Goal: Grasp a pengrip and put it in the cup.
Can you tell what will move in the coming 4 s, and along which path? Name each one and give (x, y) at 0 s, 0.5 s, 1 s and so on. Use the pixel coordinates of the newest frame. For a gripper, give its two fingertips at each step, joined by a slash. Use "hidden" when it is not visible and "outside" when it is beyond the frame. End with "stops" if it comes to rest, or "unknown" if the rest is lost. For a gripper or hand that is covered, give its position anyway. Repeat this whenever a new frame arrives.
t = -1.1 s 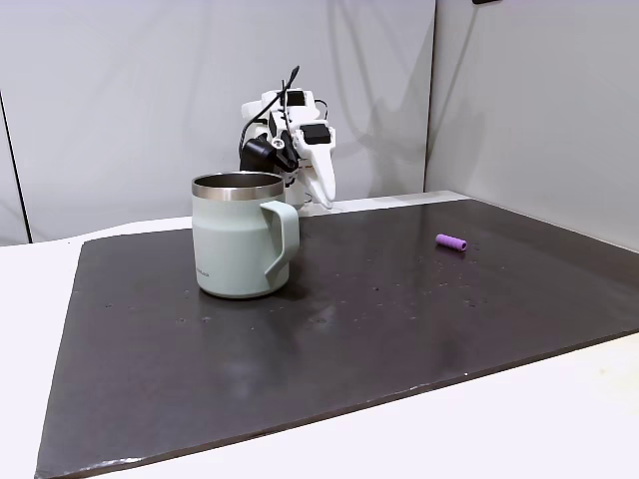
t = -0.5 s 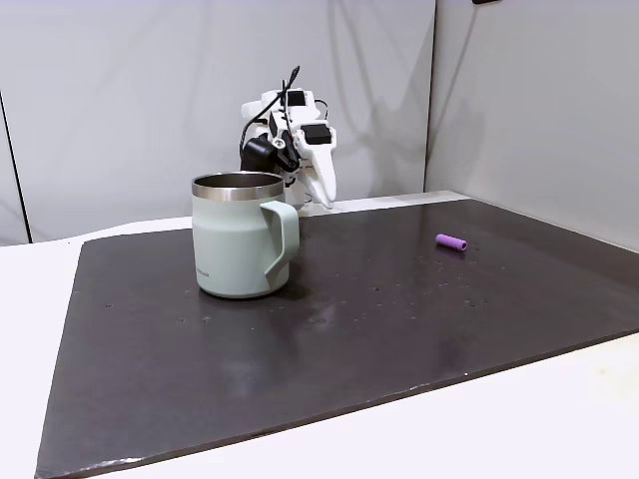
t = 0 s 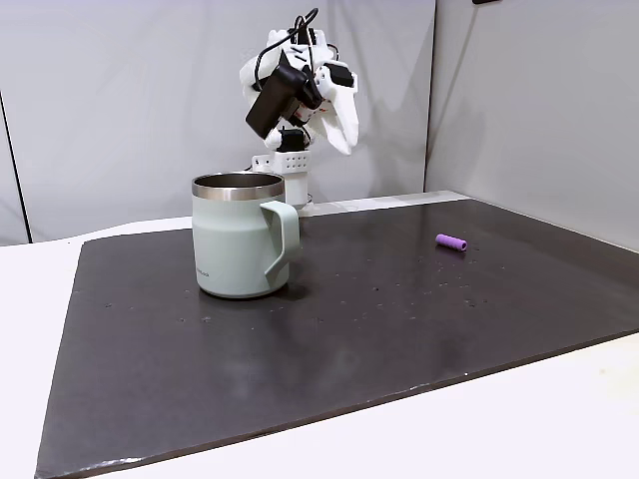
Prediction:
purple pen grip: (451, 242) (451, 242) (451, 242) (451, 242) (451, 242) (451, 243) (450, 244) (426, 203) (370, 107)
white robot gripper: (348, 155)/(354, 146) (390, 153)/(400, 147) (439, 158)/(452, 153) (449, 191)/(464, 188) (441, 226)/(473, 220) (435, 247)/(463, 240) (441, 249)/(458, 243) (418, 210)/(435, 204) (363, 117)/(381, 111)

